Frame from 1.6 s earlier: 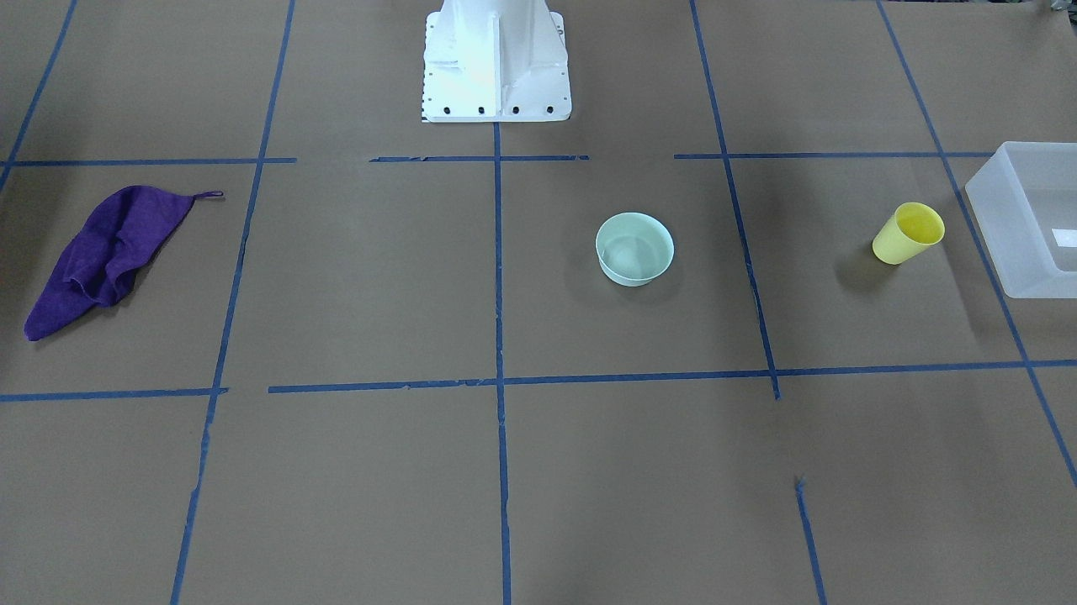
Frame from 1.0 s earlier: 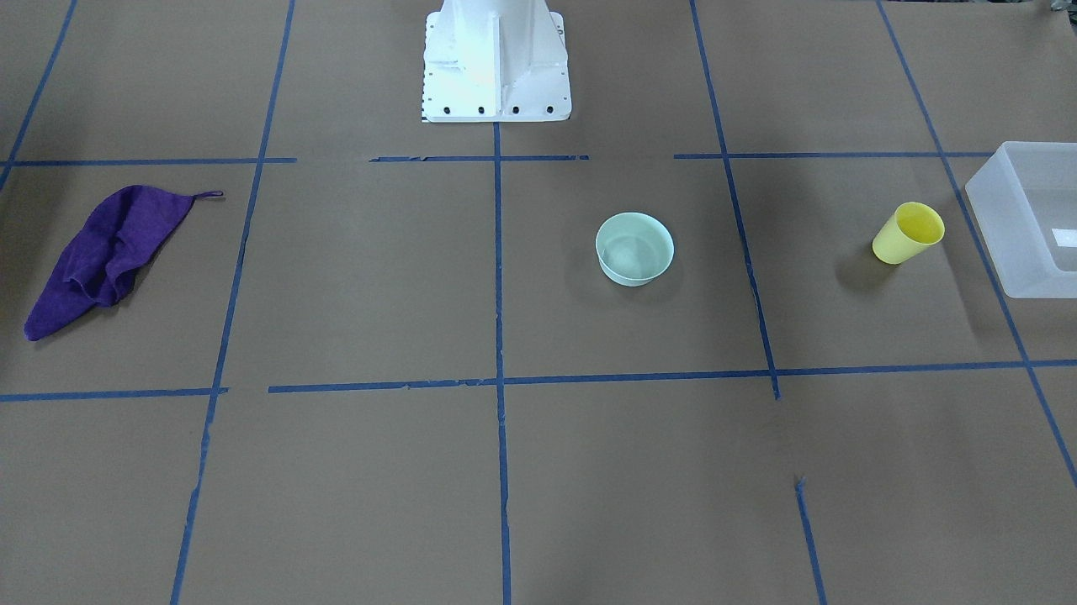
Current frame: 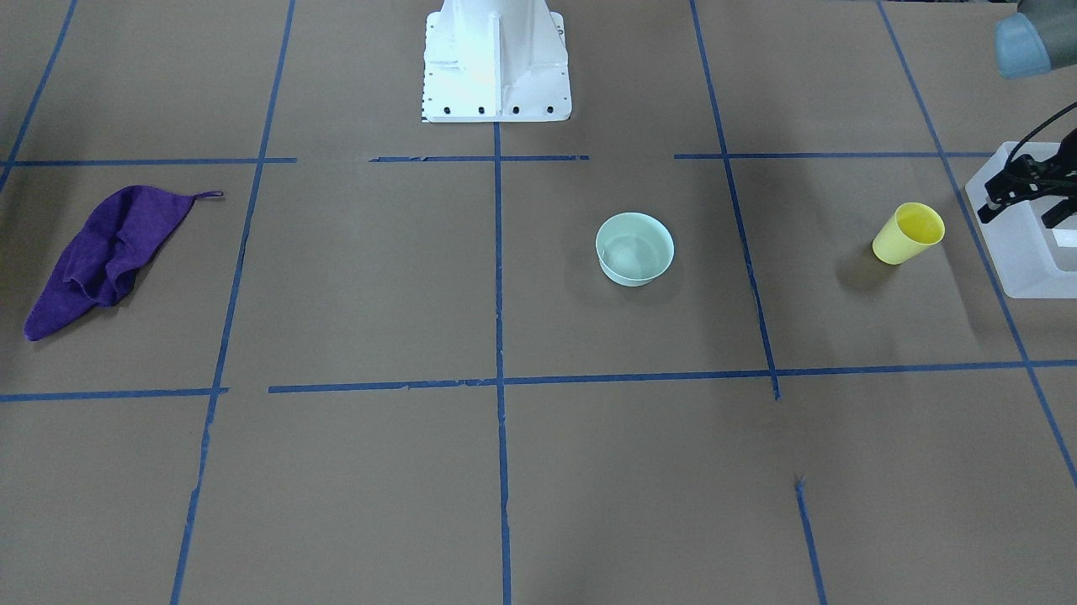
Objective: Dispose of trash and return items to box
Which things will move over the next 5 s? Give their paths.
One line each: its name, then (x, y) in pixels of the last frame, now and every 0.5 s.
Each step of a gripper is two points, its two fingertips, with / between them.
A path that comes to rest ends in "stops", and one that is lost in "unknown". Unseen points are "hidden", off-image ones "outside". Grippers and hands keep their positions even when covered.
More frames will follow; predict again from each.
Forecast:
yellow plastic cup: (909, 234) (909, 234) (909, 234) (909, 233) (908, 231) (907, 229) (957, 228) (1018, 226) (1074, 225) hidden hidden
robot's left gripper: (1043, 224)/(984, 218) (989, 218)/(938, 213) (973, 221)/(923, 218) (963, 226)/(914, 224) (937, 232)/(915, 231) (927, 232)/(925, 231) (945, 225)/(943, 225) (1020, 214)/(1017, 214) outside outside outside
robot's right gripper: outside outside outside outside outside outside outside outside outside (65, 271)/(6, 276) (118, 267)/(60, 271)

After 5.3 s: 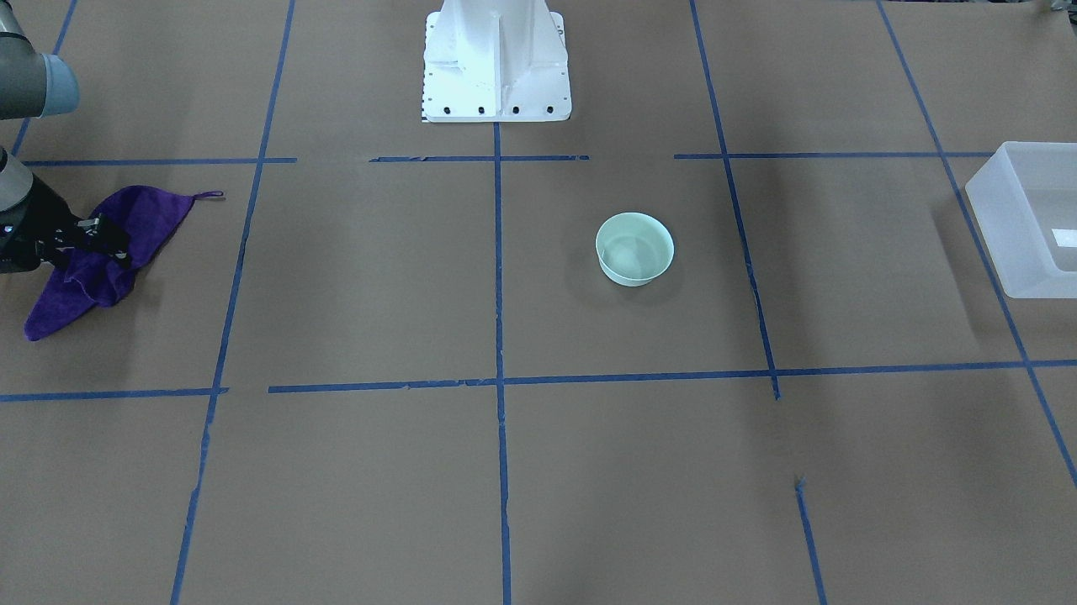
purple cloth: (108, 257) (110, 260) (98, 260) (61, 255) (25, 249) (15, 244) (7, 239) (4, 240) (2, 242) hidden hidden
robot's left gripper: outside outside outside outside outside outside outside/(1067, 215) outside outside (1009, 232)/(941, 231) (913, 234)/(853, 232)
robot's right gripper: (130, 265)/(74, 269) (117, 269)/(103, 270) (95, 266)/(91, 266) (42, 239)/(37, 239) outside outside outside outside outside outside outside

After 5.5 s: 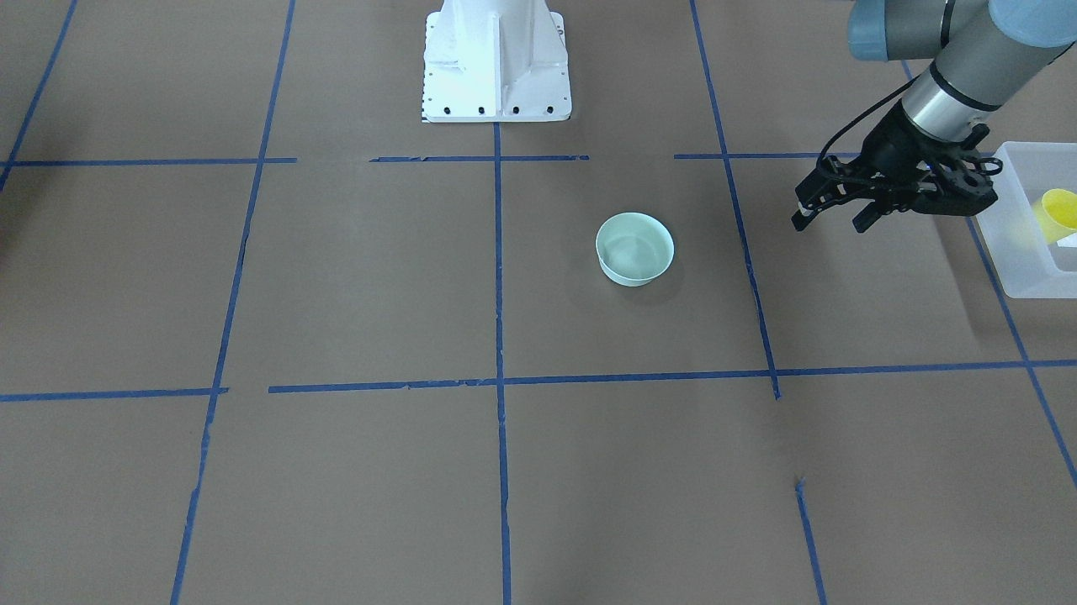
pale green bowl: (634, 249) (634, 249) (634, 249) (634, 249) (634, 249) (632, 250) (645, 249) (695, 246) (745, 242) (855, 243) (1017, 248)
robot's left gripper: (855, 229)/(799, 227) (784, 222)/(730, 221) (710, 230)/(658, 233) (697, 238)/(650, 243) (692, 246)/(650, 251) (682, 248)/(649, 252) (662, 247)/(661, 248) (702, 222)/(701, 222) (779, 236)/(777, 237) (908, 252)/(907, 252) outside

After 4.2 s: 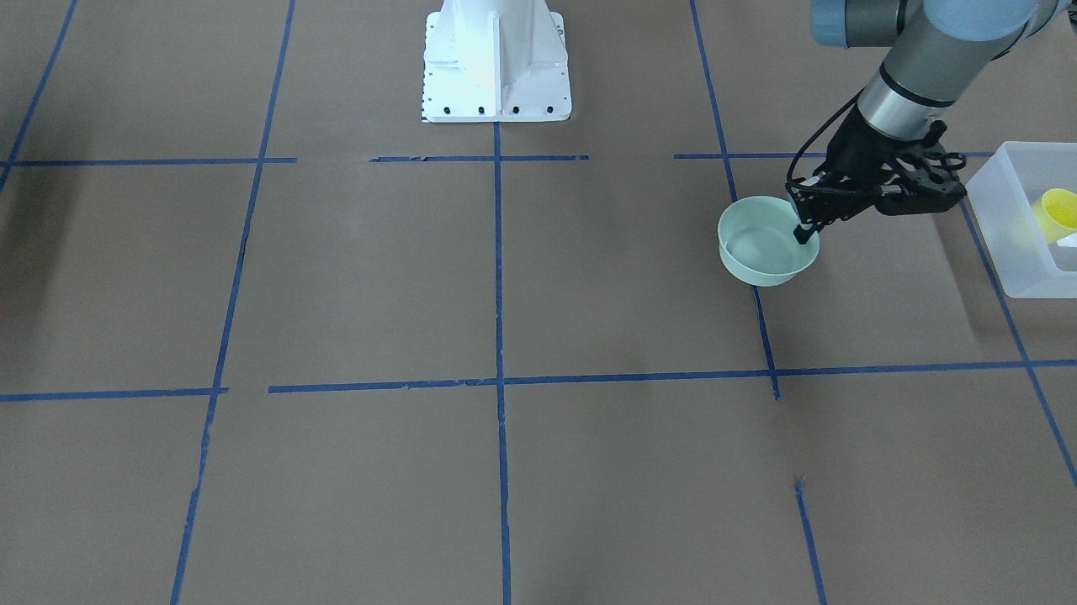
pale green bowl: (767, 240) (929, 246) (1075, 250) hidden hidden hidden hidden hidden hidden hidden hidden
robot's left gripper: (826, 244)/(825, 244) (997, 257)/(994, 257) outside outside outside outside outside outside outside stops

